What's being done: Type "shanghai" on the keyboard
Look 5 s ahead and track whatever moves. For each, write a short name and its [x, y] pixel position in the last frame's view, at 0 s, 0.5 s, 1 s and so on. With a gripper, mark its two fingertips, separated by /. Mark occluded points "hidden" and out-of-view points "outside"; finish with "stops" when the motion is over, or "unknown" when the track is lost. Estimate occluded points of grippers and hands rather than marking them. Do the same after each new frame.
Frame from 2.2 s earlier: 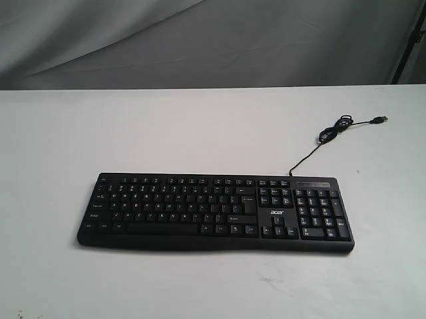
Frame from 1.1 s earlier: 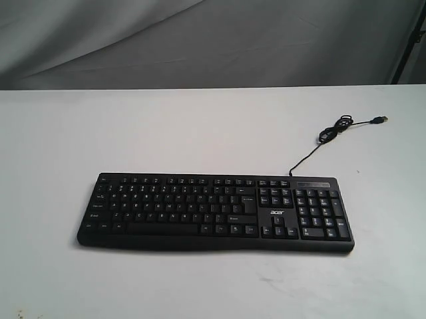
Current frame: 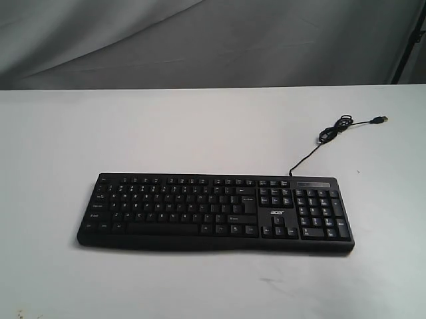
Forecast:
robot's right gripper: outside [410, 19]/[410, 19] [164, 135]/[164, 135] [112, 188]/[112, 188] [117, 205]/[117, 205] [117, 201]/[117, 201] [134, 184]/[134, 184] [165, 195]/[165, 195] [162, 201]/[162, 201] [164, 203]/[164, 203] [126, 179]/[126, 179]

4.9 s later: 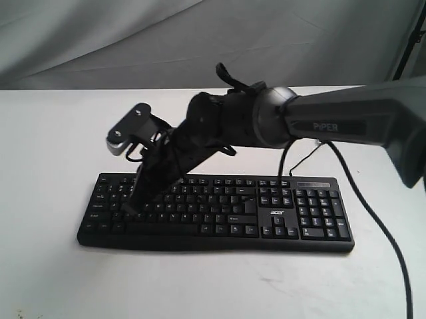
robot's right gripper: [140, 184]/[140, 184] [110, 198]/[110, 198] [108, 196]/[108, 196] [107, 202]/[107, 202] [117, 189]/[117, 189] [168, 207]/[168, 207] [168, 209]/[168, 209] [167, 208]/[167, 208] [152, 198]/[152, 198] [154, 202]/[154, 202] [154, 194]/[154, 194]

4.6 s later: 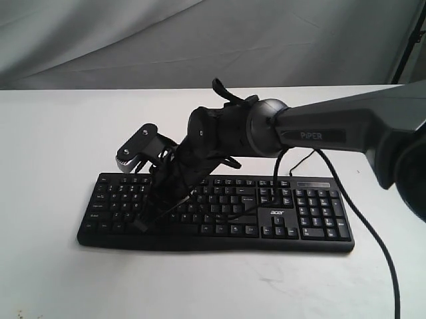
robot's right gripper: [154, 204]/[154, 204] [155, 190]/[155, 190] [164, 199]/[164, 199] [164, 203]/[164, 203] [118, 186]/[118, 186] [108, 200]/[108, 200] [108, 203]/[108, 203] [155, 179]/[155, 179] [176, 187]/[176, 187] [182, 191]/[182, 191] [183, 193]/[183, 193]

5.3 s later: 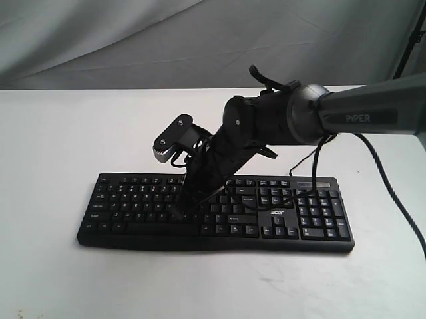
robot's right gripper: [187, 192]/[187, 192] [188, 195]/[188, 195] [187, 185]/[187, 185] [247, 150]/[247, 150] [357, 85]/[357, 85] outside outside stops

